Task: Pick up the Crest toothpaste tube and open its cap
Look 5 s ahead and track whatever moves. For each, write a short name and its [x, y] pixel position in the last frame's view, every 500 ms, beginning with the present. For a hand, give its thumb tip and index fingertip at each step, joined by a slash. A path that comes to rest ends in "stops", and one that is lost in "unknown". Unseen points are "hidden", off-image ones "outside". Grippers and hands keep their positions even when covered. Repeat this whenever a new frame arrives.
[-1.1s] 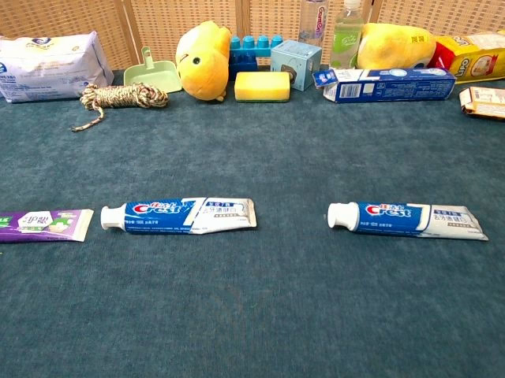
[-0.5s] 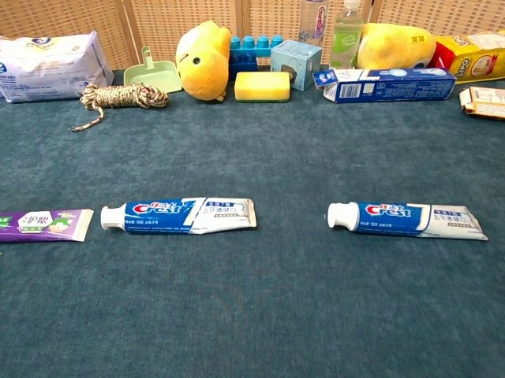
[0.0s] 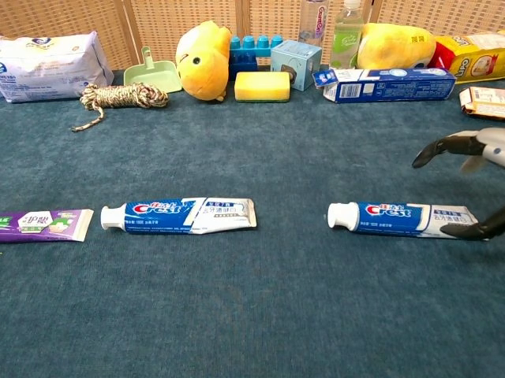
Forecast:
blue and white Crest toothpaste tube: [408, 220] [408, 221] [408, 222] [392, 215] [397, 206] [397, 171] [391, 151] [373, 170] [349, 177] [327, 189] [330, 189]
left robot hand: outside outside outside outside outside outside [10, 72]/[58, 52] [112, 117]/[161, 57] [184, 150]/[226, 87] [219, 160]/[252, 112] [227, 160]/[249, 124]
right robot hand: [441, 229]/[413, 165] [432, 237]/[414, 194] [422, 239]/[411, 205] [406, 229]/[395, 198] [399, 217]/[396, 187] [397, 181]/[398, 151] [395, 157]/[400, 137] [378, 176]/[384, 155] [357, 184]/[365, 164] [338, 197]/[349, 174] [340, 198]/[351, 175]

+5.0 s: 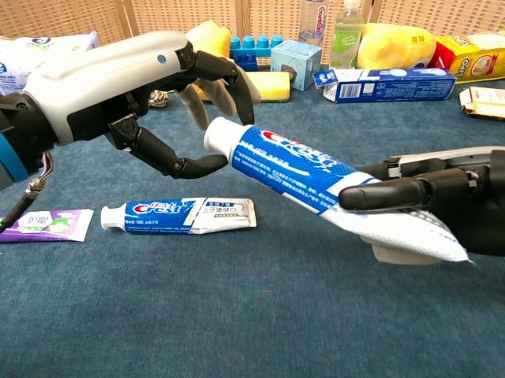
blue and white Crest toothpaste tube: [330, 189] [334, 192] [340, 199] [349, 214] [351, 238] [352, 238] [368, 196] [413, 158] [444, 166] [413, 211] [414, 210]
left robot hand: [227, 160]/[249, 124] [225, 153]/[243, 125] [220, 147]/[240, 126] [217, 135]/[240, 123] [223, 134]/[247, 132] [193, 118]/[223, 106] [128, 84]/[167, 50] outside outside outside outside
right robot hand: [340, 198]/[351, 175] [344, 203]/[355, 179] [351, 214]/[363, 188] [355, 232]/[365, 197] [352, 259]/[354, 211] [352, 258]/[354, 210] [368, 215]/[375, 176] [412, 173]/[417, 142] [457, 160]/[461, 145] [491, 158]/[480, 148] [503, 122]/[497, 110]

